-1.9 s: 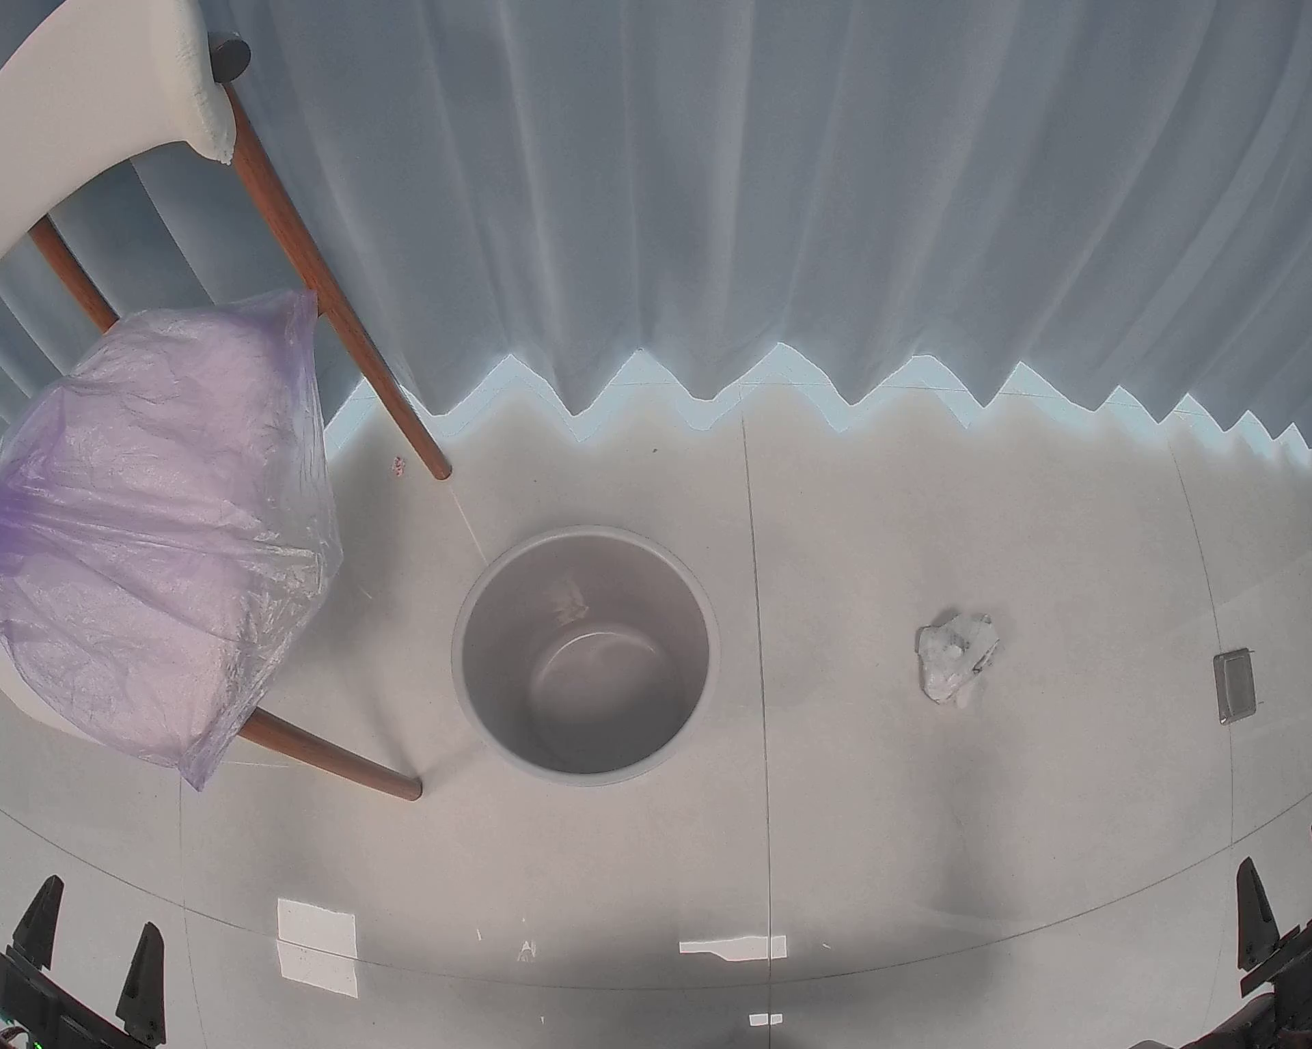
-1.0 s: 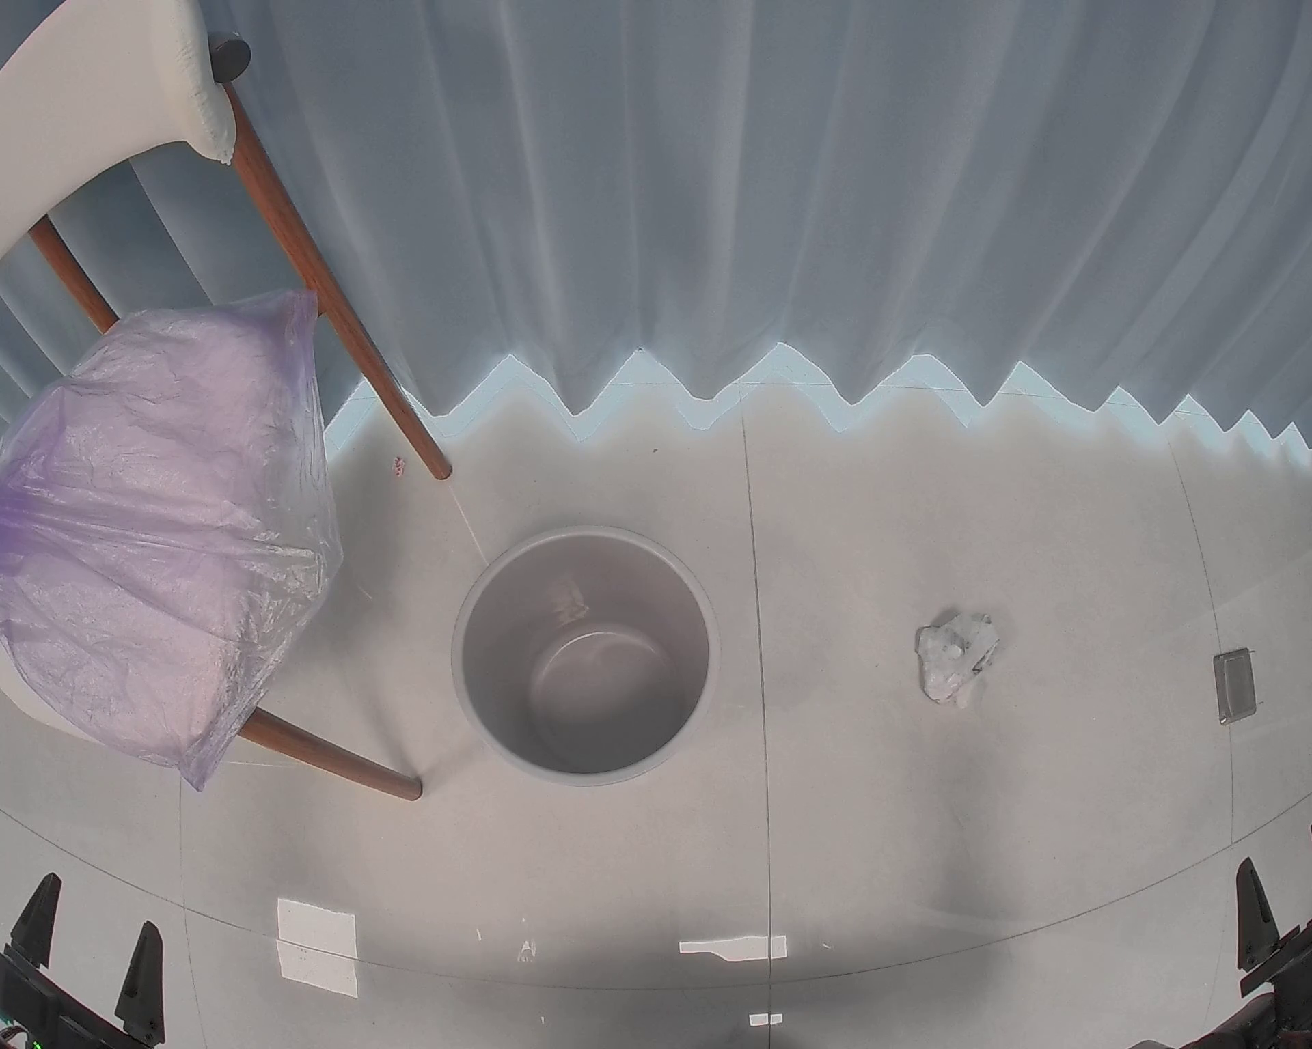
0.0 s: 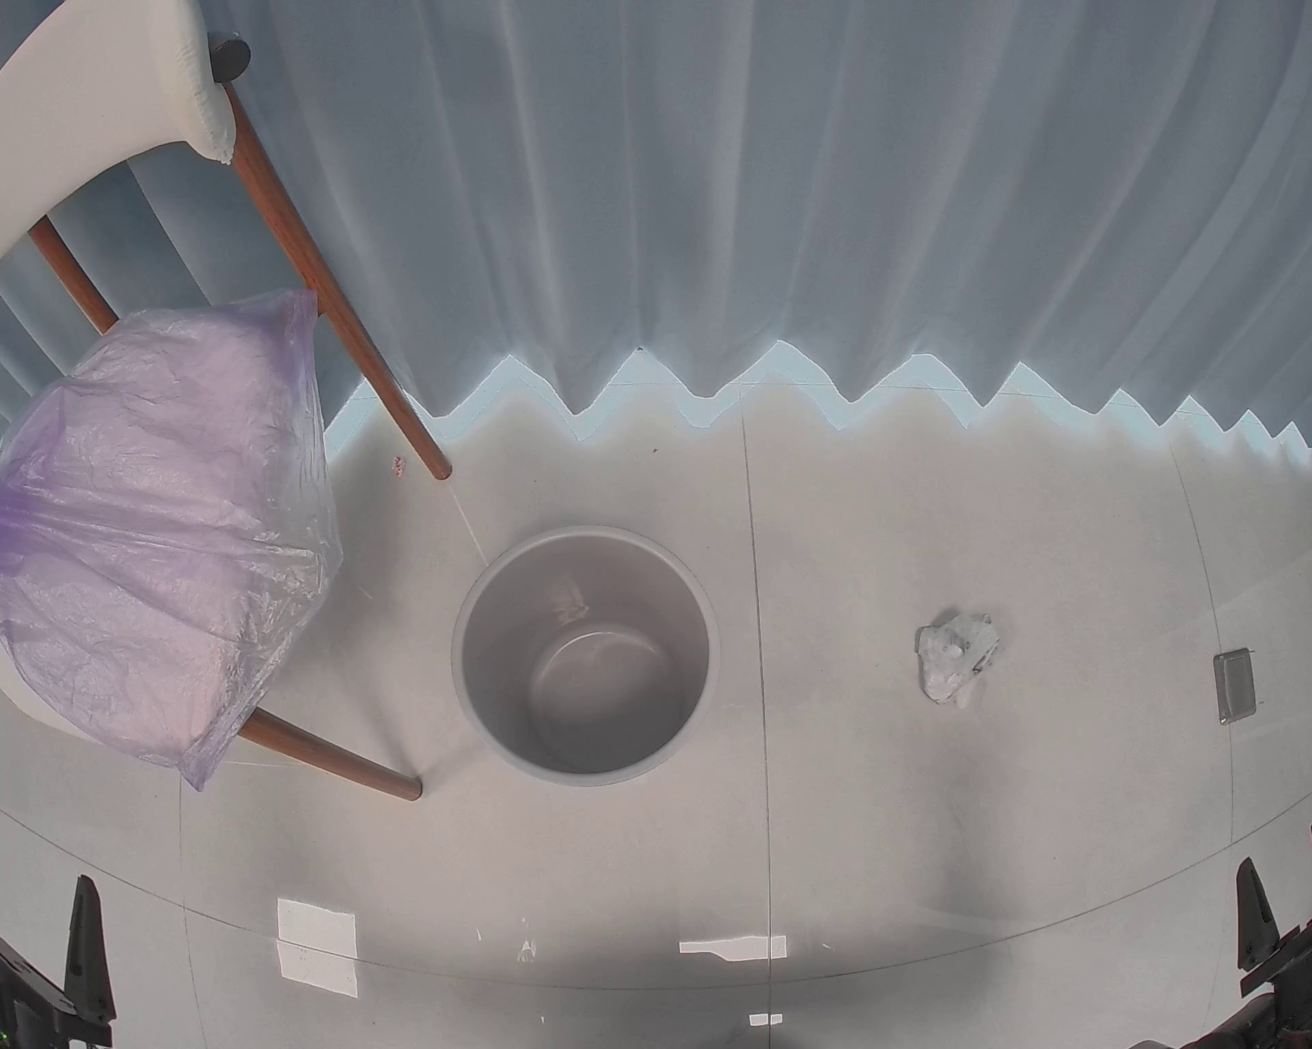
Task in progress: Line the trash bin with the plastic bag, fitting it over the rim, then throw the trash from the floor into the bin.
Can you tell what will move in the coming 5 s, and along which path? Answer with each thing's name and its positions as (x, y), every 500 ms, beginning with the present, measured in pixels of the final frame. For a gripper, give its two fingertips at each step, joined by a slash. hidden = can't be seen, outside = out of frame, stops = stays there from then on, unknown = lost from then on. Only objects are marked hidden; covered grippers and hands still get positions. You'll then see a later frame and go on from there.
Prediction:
robot's left gripper: outside/(87, 881) (3, 816)/(153, 940) (37, 848)/(193, 982) outside/(124, 923) (18, 718)/(162, 905) (126, 662)/(246, 885) (281, 693)/(366, 905) (301, 651)/(393, 854) (272, 646)/(371, 828) (271, 650)/(367, 820) (280, 652)/(374, 811)

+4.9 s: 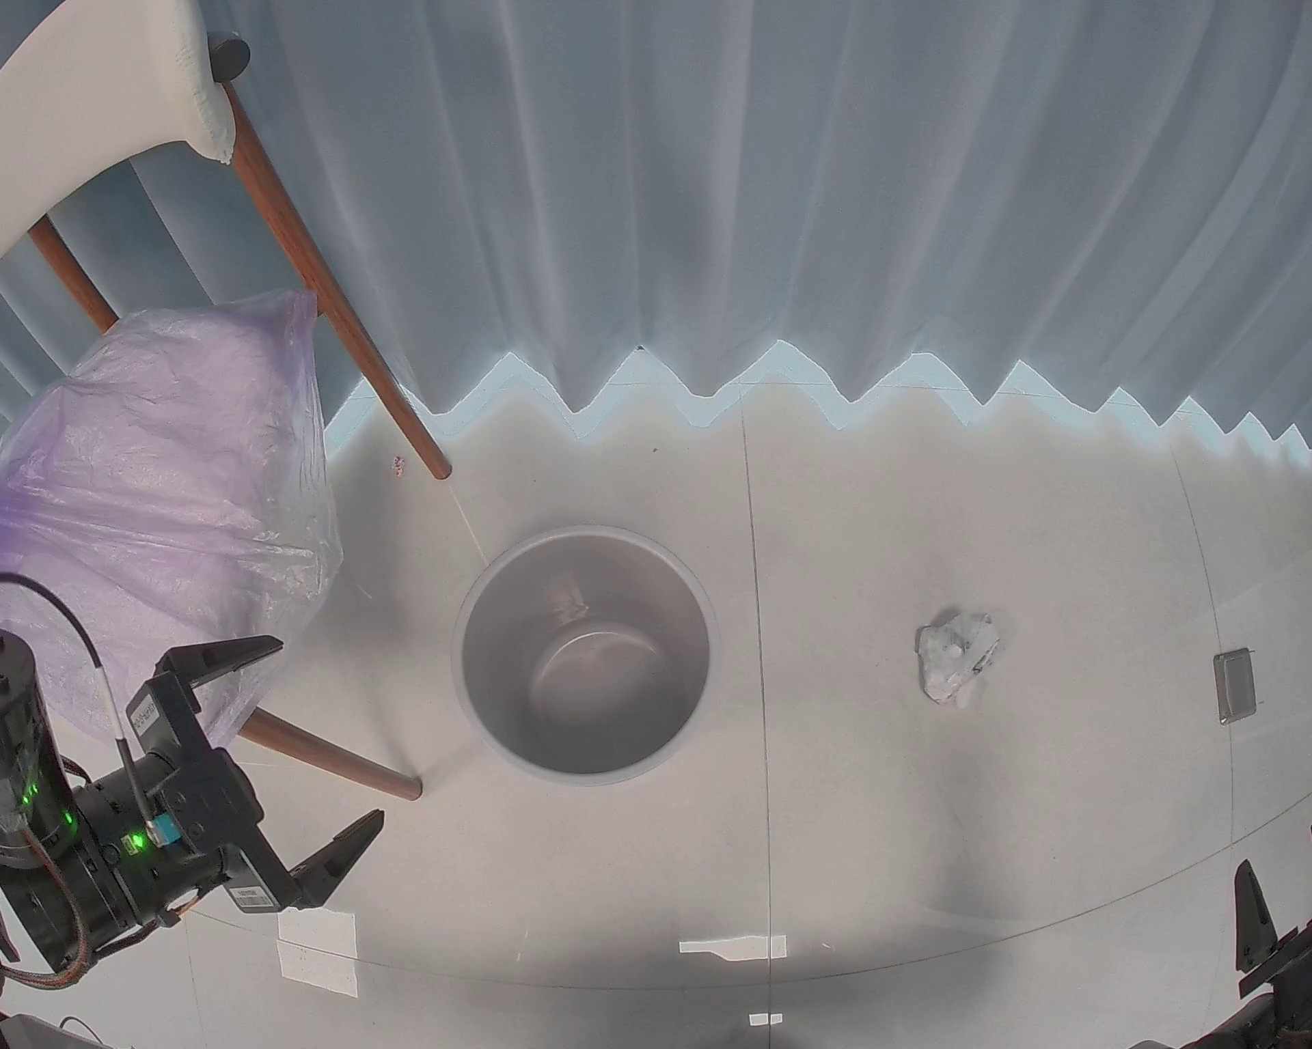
purple plastic bag: (164, 529) (164, 529) (164, 529) (164, 529) (164, 529) (164, 529) (164, 529) (160, 535) (201, 536) (248, 538) (300, 534)
robot's left gripper: (282, 653)/(376, 815) (273, 645)/(368, 794) (306, 620)/(396, 759) (284, 572)/(350, 705) (290, 520)/(355, 643) (254, 485)/(317, 599) (241, 499)/(290, 586) (264, 573)/(267, 578) (290, 558)/(296, 562) (384, 545)/(390, 548) (422, 471)/(428, 472)

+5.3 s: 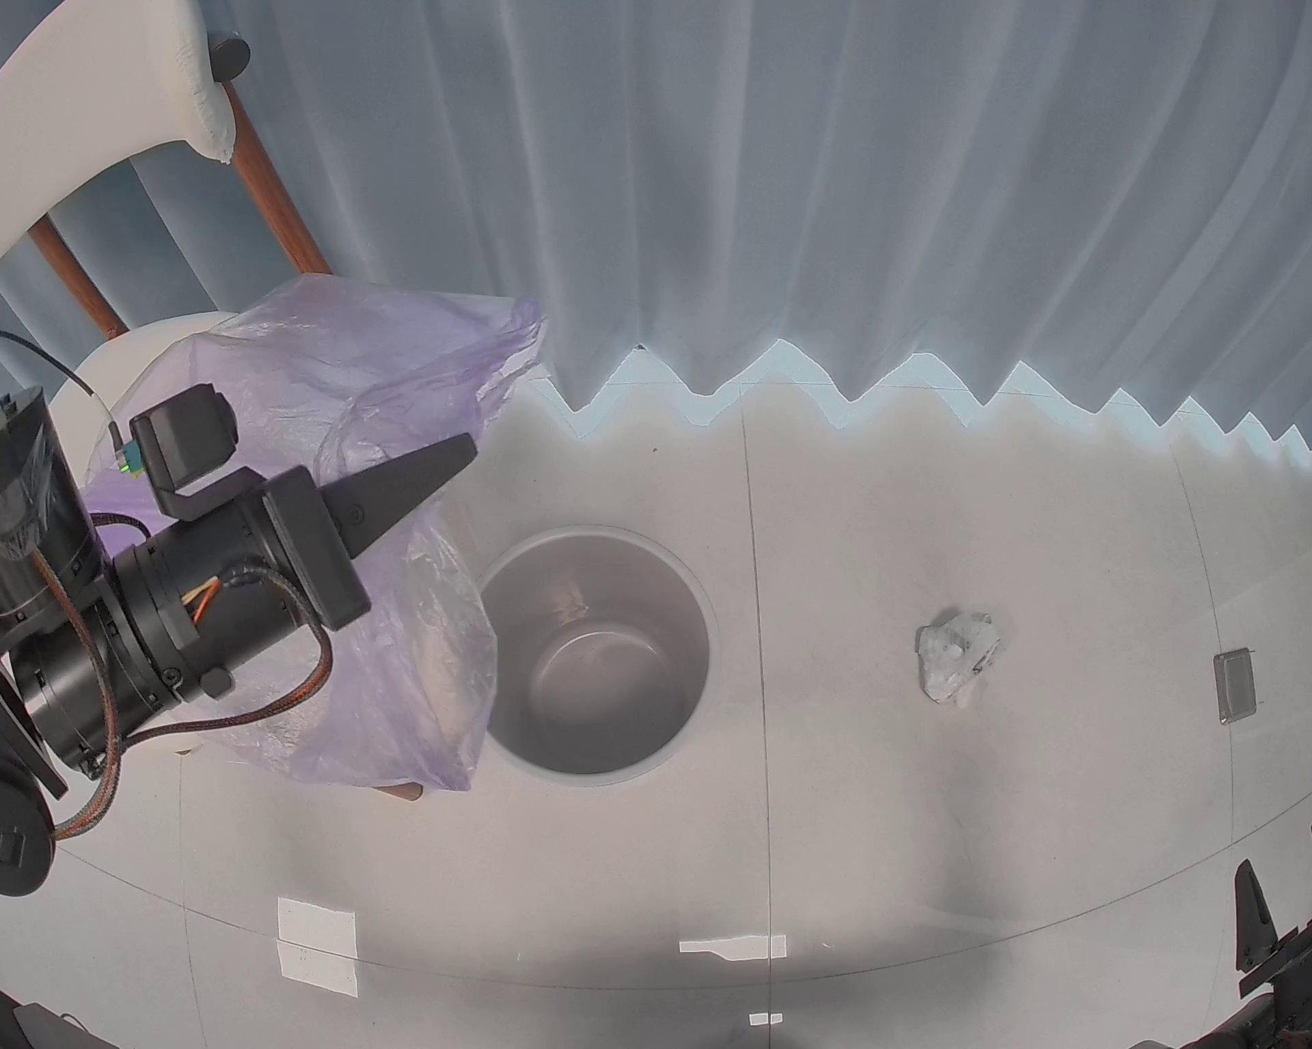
purple plastic bag: (328, 524) (423, 534) (496, 524) (569, 527) (644, 509) (628, 545) (582, 583) (542, 588) (545, 600) (562, 622) (561, 625)
robot's left gripper: (467, 451)/(471, 449) (568, 431)/(568, 425) (572, 279)/(569, 271) (693, 330)/(690, 321) (636, 360)/(634, 353) (533, 488)/(532, 484) (463, 554)/(463, 553) (381, 514)/(381, 514) (447, 553)/(450, 554) (512, 622)/(515, 623) (501, 589)/(505, 590)

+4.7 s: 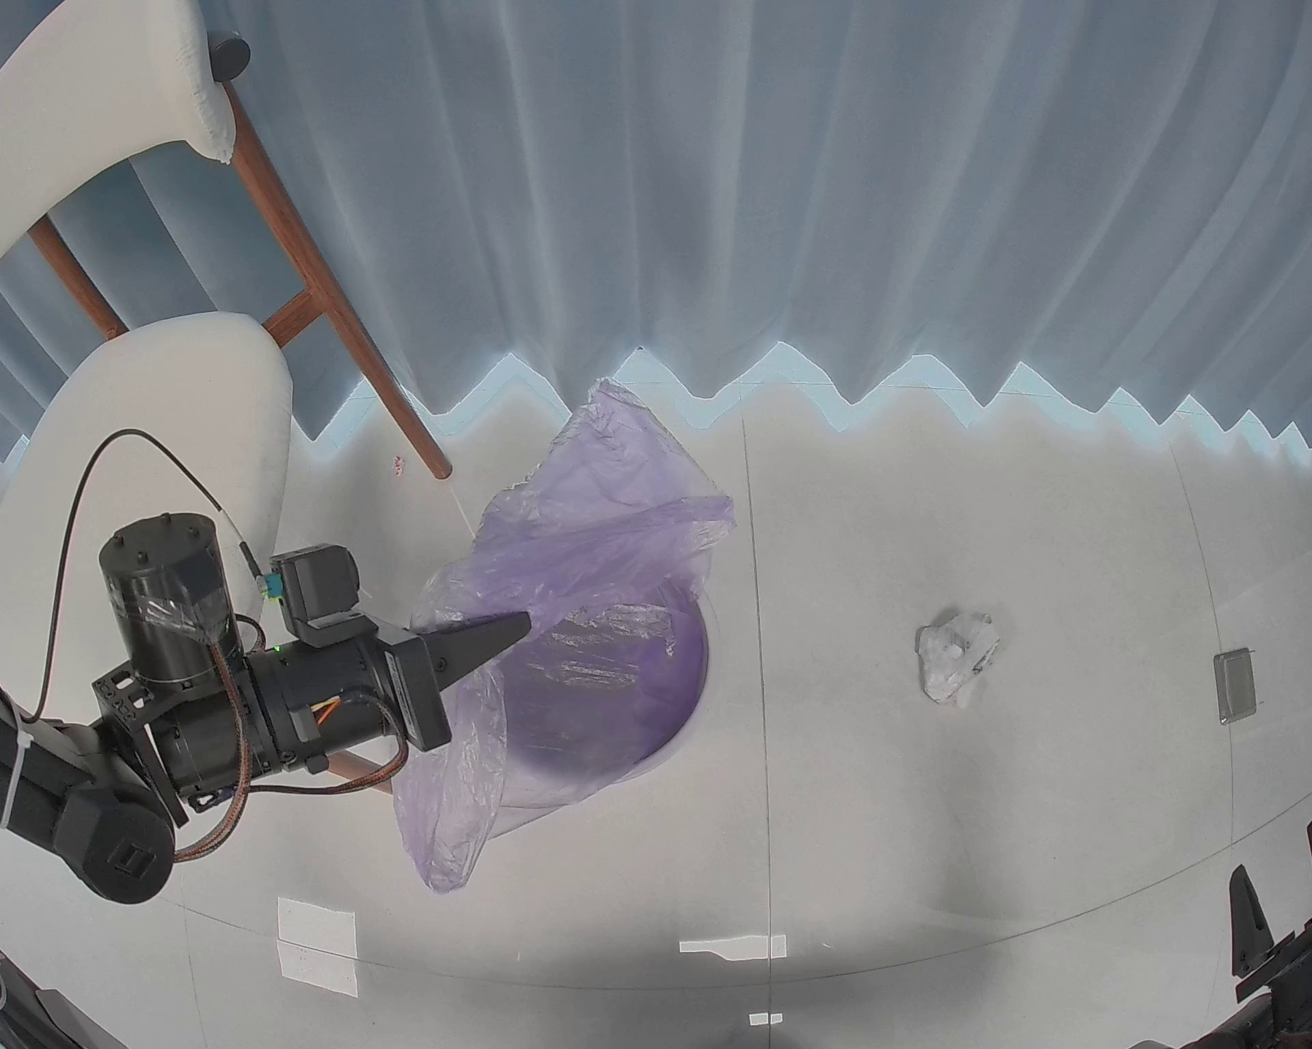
purple plastic bag: (566, 629) (558, 623) (553, 620) (549, 615) (549, 606) (549, 605) (549, 603) (549, 601) (548, 602) (538, 607) (521, 616)
robot's left gripper: (521, 623)/(525, 624) (498, 591)/(502, 591) (491, 587)/(495, 589) (487, 564)/(491, 565) (488, 532)/(492, 533) (486, 527)/(490, 528) (485, 520)/(489, 522) (485, 517)/(489, 518) (486, 507)/(490, 508) (484, 512)/(488, 513) (482, 523)/(486, 525)
robot's right gripper: (1240, 872)/(1310, 831) (1270, 837)/outside (1196, 765)/(1243, 748) (1081, 650)/(1142, 651) (973, 621)/(1044, 622) (907, 552)/(980, 560) (823, 511)/(900, 518) (732, 522)/(737, 522) (648, 554)/(653, 554) (552, 593)/(557, 592) (472, 663)/(477, 661)

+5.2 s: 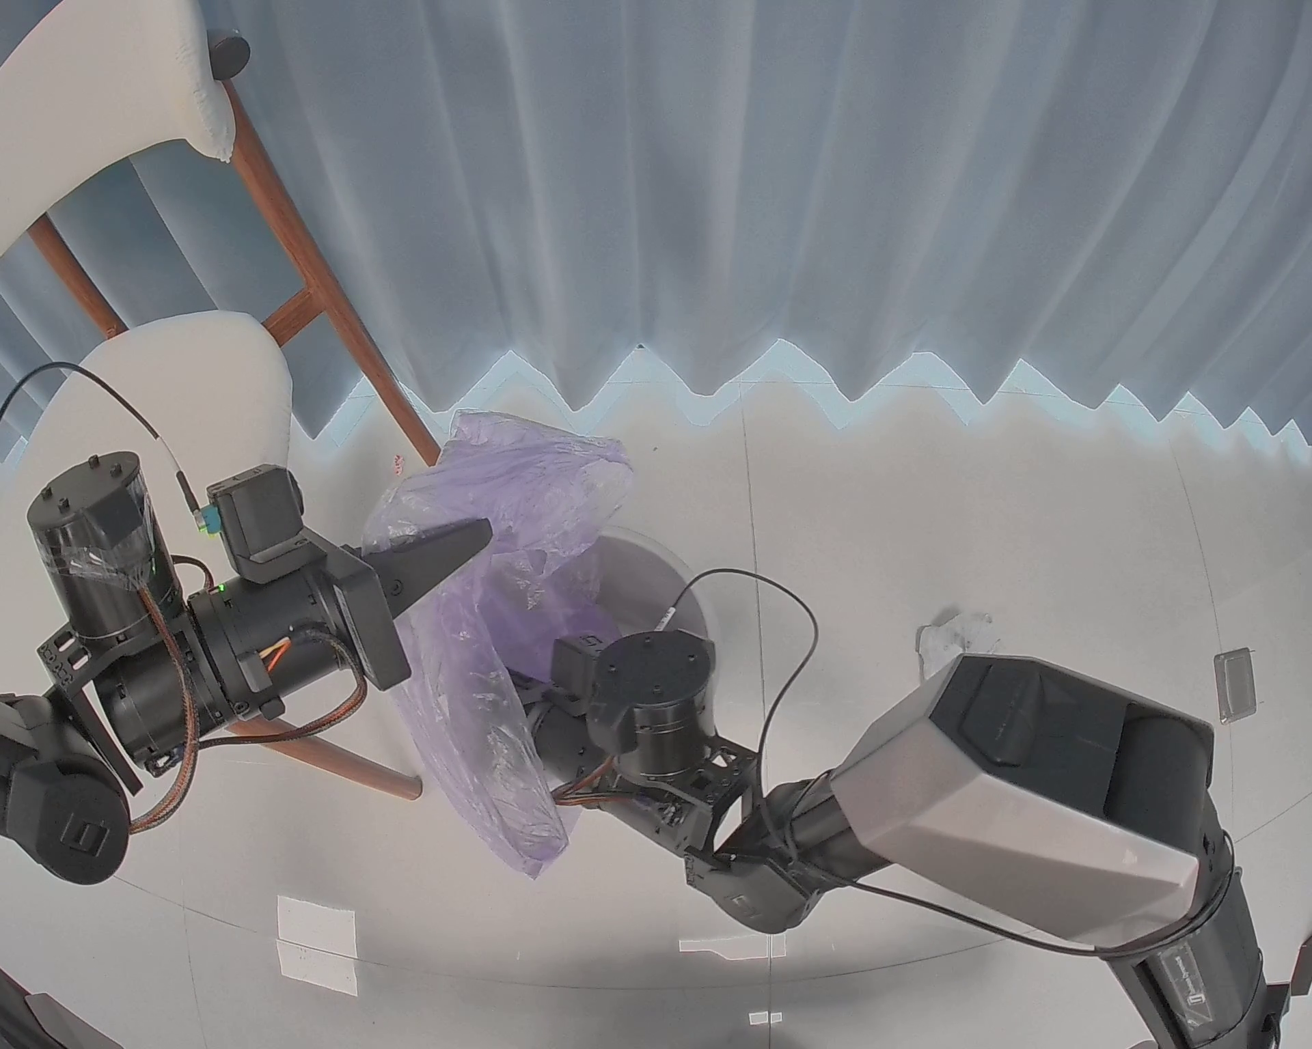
purple plastic bag: (512, 621) (537, 621) (570, 628) (593, 639) (603, 645) (601, 644) (615, 661) (628, 678) (638, 695) (641, 713) (642, 727)
robot's left gripper: (482, 532)/(486, 533) (517, 546)/(521, 549) (589, 638)/(592, 642) (590, 657)/(593, 662) (588, 664)/(590, 669) (583, 670)/(586, 675) (582, 676)/(584, 681) (586, 685)/(589, 690) (555, 716)/(606, 779) (509, 694)/(591, 766) (497, 747)/(561, 804)
robot's right gripper: (481, 670)/(487, 668) (647, 660)/(653, 659) (777, 648)/(789, 657) (750, 629)/(803, 705) (712, 569)/(762, 653) (698, 514)/(745, 604) (699, 513)/(724, 562) (728, 651)/(733, 652) (759, 658)/(763, 658) (767, 654)/(771, 654) (772, 653)/(776, 653)

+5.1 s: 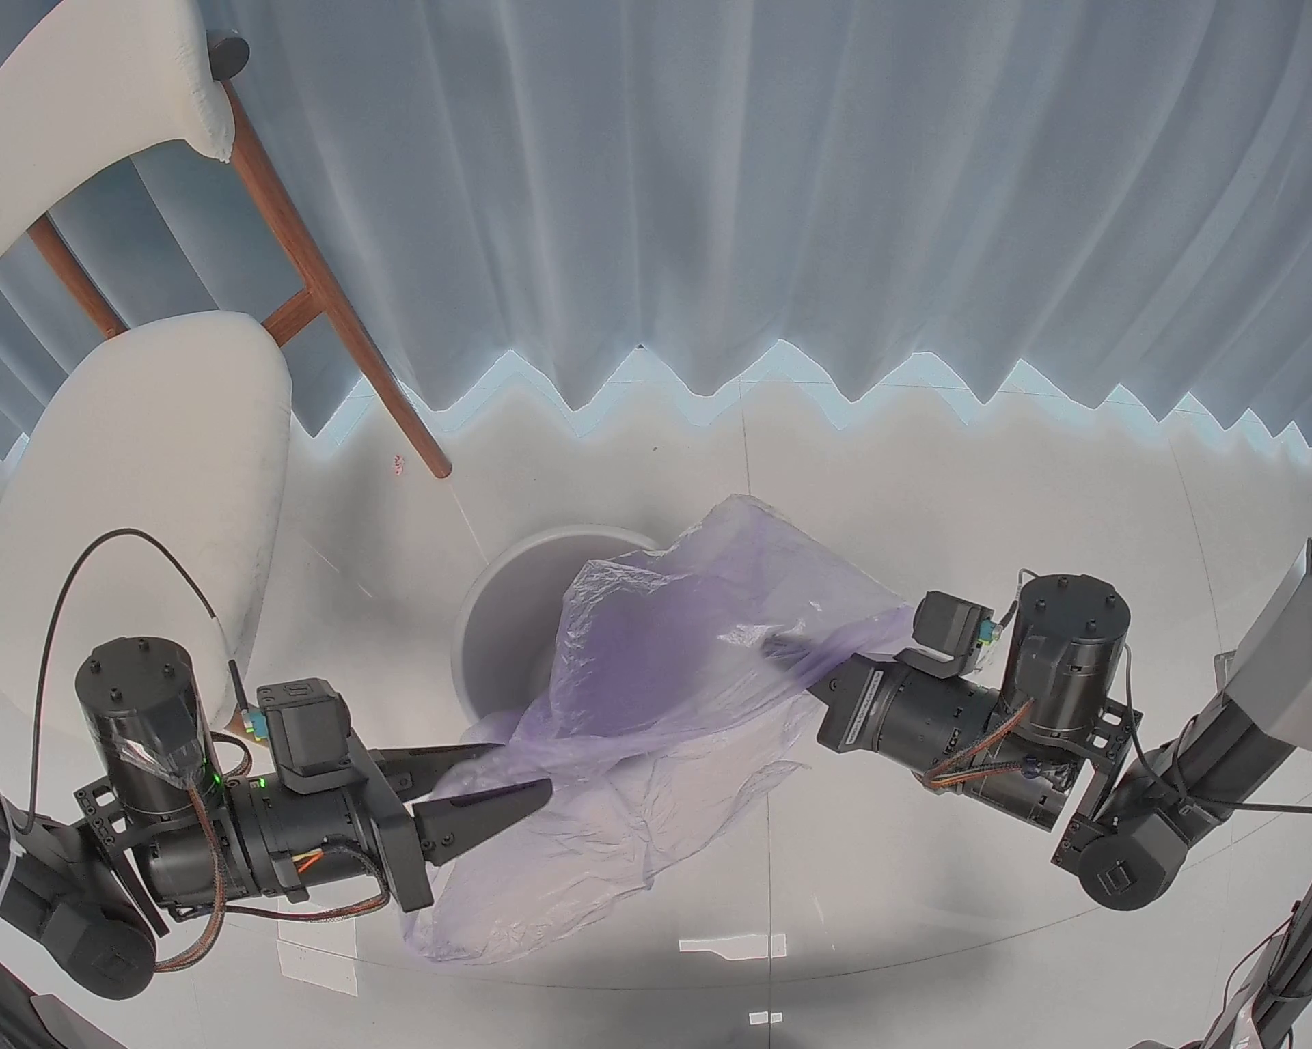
purple plastic bag: (642, 729) (642, 723) (644, 752) (625, 772) (616, 760) (611, 750) (619, 751) (627, 749) (628, 752) (639, 752) (644, 742)
robot's left gripper: (505, 755)/(546, 790) (522, 738)/(526, 739) (512, 707)/(516, 708) (465, 730)/(469, 731) (469, 707)/(474, 709) (484, 725)/(489, 727) (542, 708)/(546, 710) (551, 706)/(556, 709) (557, 704)/(562, 707) (604, 728)/(609, 732) (633, 705)/(638, 708)
robot's right gripper: (772, 652)/(776, 653) (785, 675)/(789, 675) (789, 693)/(794, 692) (789, 738)/(794, 737) (741, 739)/(750, 738) (731, 787)/(819, 784) (715, 787)/(806, 776) (641, 821)/(734, 798) (651, 769)/(746, 757) (674, 690)/(771, 673) (654, 698)/(748, 677)

